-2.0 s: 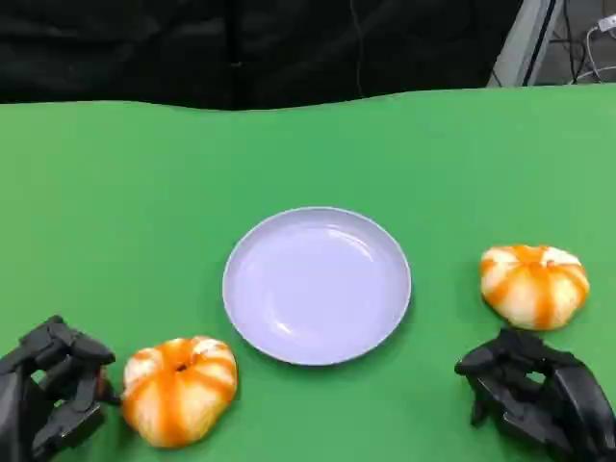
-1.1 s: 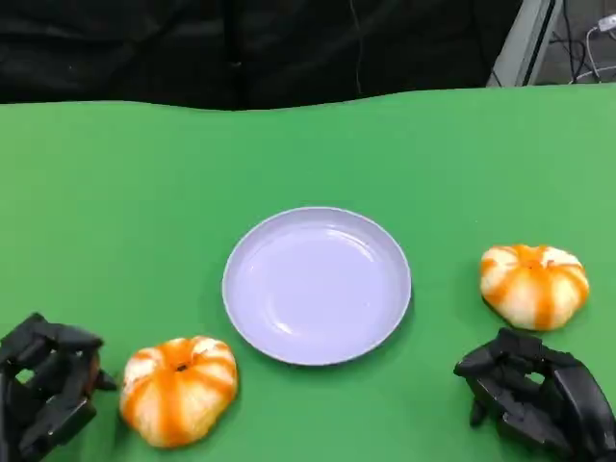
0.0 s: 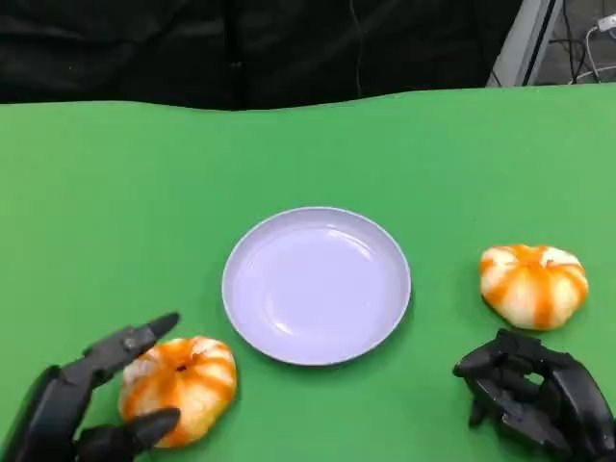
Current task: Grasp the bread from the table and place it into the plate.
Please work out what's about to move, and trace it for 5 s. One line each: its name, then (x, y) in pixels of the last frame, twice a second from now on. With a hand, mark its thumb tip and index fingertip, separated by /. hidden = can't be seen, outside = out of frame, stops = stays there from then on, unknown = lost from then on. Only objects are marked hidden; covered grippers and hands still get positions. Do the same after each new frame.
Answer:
orange-striped round bread: (178, 391) (180, 391) (179, 389) (177, 387) (175, 384) (173, 381) (169, 375) (160, 373) (150, 342) (162, 300) (197, 281)
left robot hand: (177, 415)/(177, 317) (200, 460)/(213, 346) (169, 456)/(212, 356) (176, 446)/(211, 353) (183, 436)/(210, 349) (187, 425)/(208, 349) (184, 412)/(203, 354) (177, 413)/(189, 361) (170, 387)/(182, 334) (182, 346)/(196, 290) (216, 325)/(231, 268)

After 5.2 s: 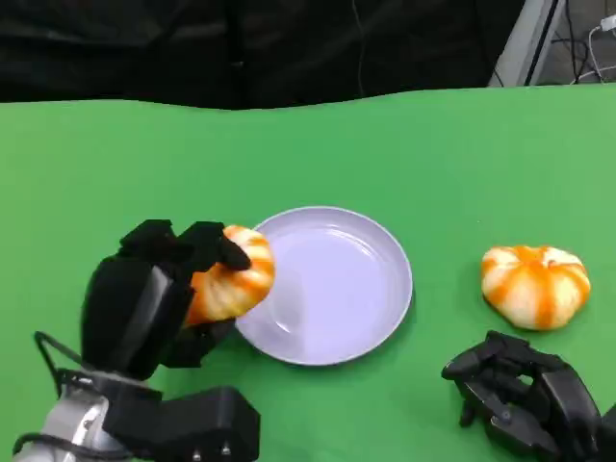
orange-striped round bread: (214, 278) (260, 258) (284, 261) (308, 265) (322, 272) (322, 283) (328, 288) (326, 294) stops
left robot hand: (233, 321)/(247, 265) (277, 301)/(292, 246) (299, 306)/(314, 252) (319, 311)/(336, 257) (327, 317)/(350, 267) (326, 319)/(354, 279) (332, 314)/(365, 246) (337, 296)/(348, 206) (293, 272)/(309, 182) (227, 276)/(249, 189) (178, 306)/(184, 223)

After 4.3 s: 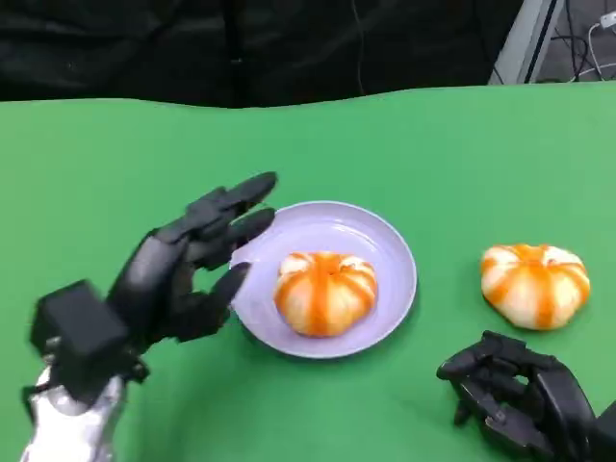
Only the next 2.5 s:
left robot hand: (247, 265)/(275, 176) (198, 294)/(210, 209) (148, 323)/(145, 243) (98, 352)/(80, 276) (99, 362)/(104, 312) (101, 372)/(129, 348)

